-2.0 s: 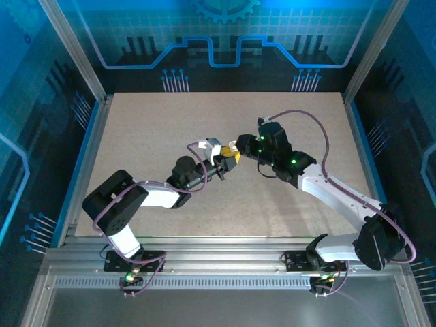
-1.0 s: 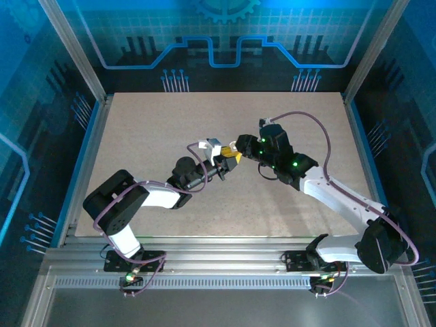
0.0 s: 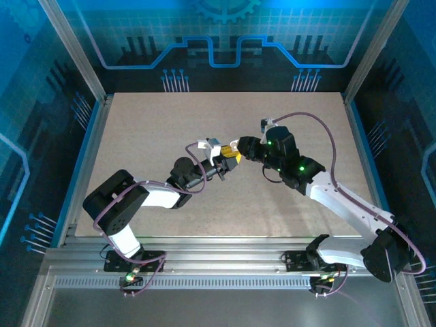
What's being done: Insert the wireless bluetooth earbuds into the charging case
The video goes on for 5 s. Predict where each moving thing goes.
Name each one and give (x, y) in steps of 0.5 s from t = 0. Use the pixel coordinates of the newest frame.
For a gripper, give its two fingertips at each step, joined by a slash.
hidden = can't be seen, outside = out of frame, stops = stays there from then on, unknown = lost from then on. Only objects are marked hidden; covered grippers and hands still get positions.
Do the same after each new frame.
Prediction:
white charging case: (236, 147) (236, 148) (238, 149) (238, 149) (239, 149) (240, 149) (240, 151) (240, 153) stops
robot's left gripper: (237, 149)/(240, 152) (238, 150)/(240, 153) (239, 151)/(242, 155) (240, 152)/(242, 155) (240, 152)/(242, 156) (240, 152)/(242, 156) (240, 152)/(242, 156) (240, 155)/(242, 158) (240, 155)/(243, 159) (240, 155)/(243, 159) (241, 158)/(244, 162)
robot's right gripper: (240, 141)/(245, 143) (239, 143)/(244, 144) (241, 146)/(246, 146) (242, 146)/(247, 147) (246, 147)/(250, 148) (244, 147)/(249, 147) (243, 146)/(248, 147) (242, 148)/(247, 149) (243, 147)/(249, 148) (241, 151)/(247, 152) (241, 152)/(246, 153)

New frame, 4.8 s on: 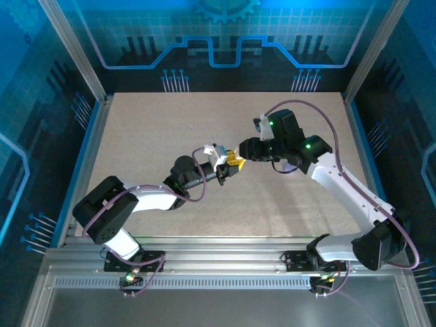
white charging case: (240, 154) (242, 159) (242, 159) (241, 162) (239, 166) (238, 167) (239, 164) (240, 162) stops
robot's left gripper: (241, 156)/(243, 160) (242, 160)/(244, 164) (242, 161)/(244, 165) (240, 163)/(242, 167) (237, 168)/(239, 172) (237, 169)/(239, 172) (238, 166)/(240, 170) (238, 164)/(241, 167) stops
robot's right gripper: (240, 151)/(246, 152) (242, 155)/(247, 155) (242, 155)/(246, 156) (241, 158)/(244, 159) (239, 162)/(242, 163) (239, 162)/(242, 163) (242, 160)/(244, 161) (244, 157)/(246, 159) stops

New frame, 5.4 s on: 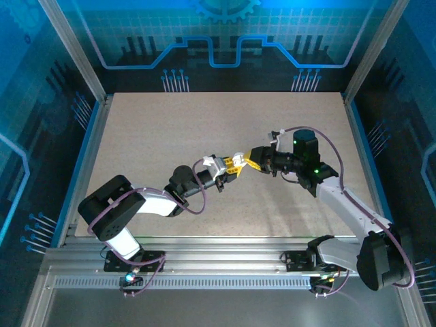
white earbud: (243, 159) (243, 159) (243, 159) (243, 160) (243, 160) (245, 161) (245, 161) (245, 161) (245, 161) (247, 161) (251, 167)
robot's left gripper: (238, 162)/(241, 166) (238, 162)/(241, 166) (238, 162)/(241, 166) (239, 161)/(241, 166) (239, 162)/(242, 166) (240, 163)/(242, 168) (241, 163)/(243, 168) (241, 163)/(243, 168) (241, 164)/(243, 168) (241, 164)/(243, 168) (230, 165)/(232, 169)
robot's right gripper: (245, 157)/(246, 159) (246, 158)/(247, 160) (246, 156)/(247, 159) (246, 158)/(247, 160) (246, 159)/(247, 161) (249, 158)/(250, 161) (248, 159)/(249, 161) (248, 160)/(249, 163) (248, 160)/(249, 162) (250, 159)/(251, 161) (252, 163)/(254, 165)

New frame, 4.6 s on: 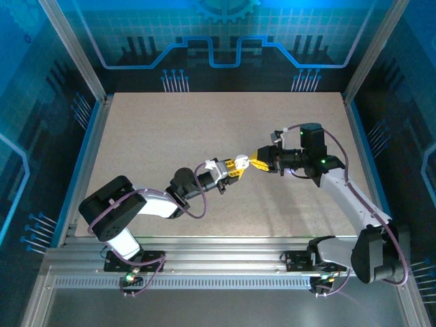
white charging case: (242, 162) (230, 163) (228, 163) (227, 163) (224, 163) (221, 163) (218, 166) (217, 167) (217, 167) (221, 169) (229, 165)
white earbud: (248, 161) (252, 169) (257, 179) (255, 184) (254, 184) (254, 183) (254, 184) (255, 185) (255, 185) (251, 174) (243, 162)
robot's left gripper: (240, 164)/(242, 168) (229, 165)/(232, 169) (226, 164)/(229, 168) (225, 165)/(228, 169) (224, 166)/(227, 169) (219, 166)/(223, 169) (216, 168)/(219, 172) (215, 169)/(219, 173) (215, 169)/(219, 173) (218, 172)/(221, 175) (228, 167)/(231, 171)
robot's right gripper: (251, 159)/(252, 161) (253, 165)/(255, 168) (256, 176)/(259, 178) (254, 181)/(257, 183) (253, 178)/(258, 181) (254, 178)/(261, 176) (250, 181)/(258, 178) (251, 184)/(256, 182) (253, 183)/(256, 182) (250, 175)/(252, 174) (242, 156)/(244, 155)

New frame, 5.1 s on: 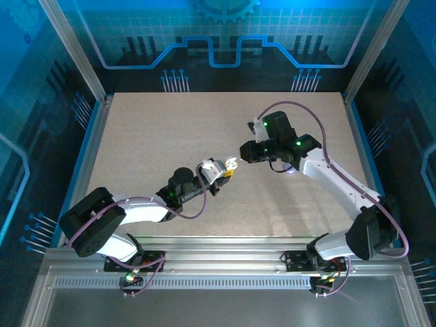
white charging case: (231, 164) (232, 158) stops
robot's left gripper: (229, 166)/(232, 170) (232, 160)/(235, 164) stops
robot's right gripper: (241, 153)/(243, 153) (237, 153)/(239, 153) (237, 148)/(238, 148) (238, 150)/(240, 150) (238, 150)/(239, 150) (237, 153)/(238, 152) (236, 154)/(239, 152) (235, 153)/(241, 151) (249, 149)/(258, 144) (250, 165)/(253, 151) (244, 161)/(244, 145)

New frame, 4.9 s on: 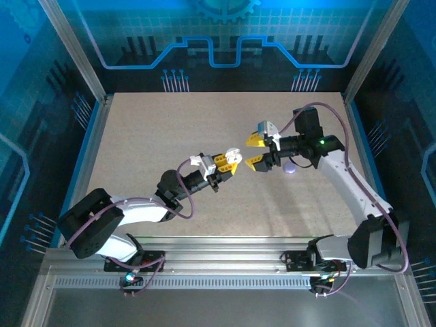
white charging case: (234, 156) (233, 156) (234, 159) (234, 159) (234, 159) (234, 160) (236, 160) (251, 161) (260, 169) (263, 170) (264, 171)
robot's left gripper: (233, 158)/(236, 163) (233, 158)/(235, 162) (233, 158)/(236, 163) (233, 159)/(236, 163) (233, 159)/(236, 163) (233, 159)/(236, 164) (224, 153)/(239, 176) (211, 153)/(229, 173) (204, 159)/(224, 175) (203, 159)/(223, 175) (199, 157)/(219, 170)
robot's right gripper: (246, 162)/(246, 145) (239, 162)/(237, 147) (241, 163)/(238, 151) (243, 166)/(241, 153) (238, 162)/(236, 152) (236, 159)/(235, 155) (238, 158)/(238, 154) (252, 158)/(253, 157) (260, 165)/(262, 165) (263, 167)/(266, 167) (265, 167)/(272, 167)

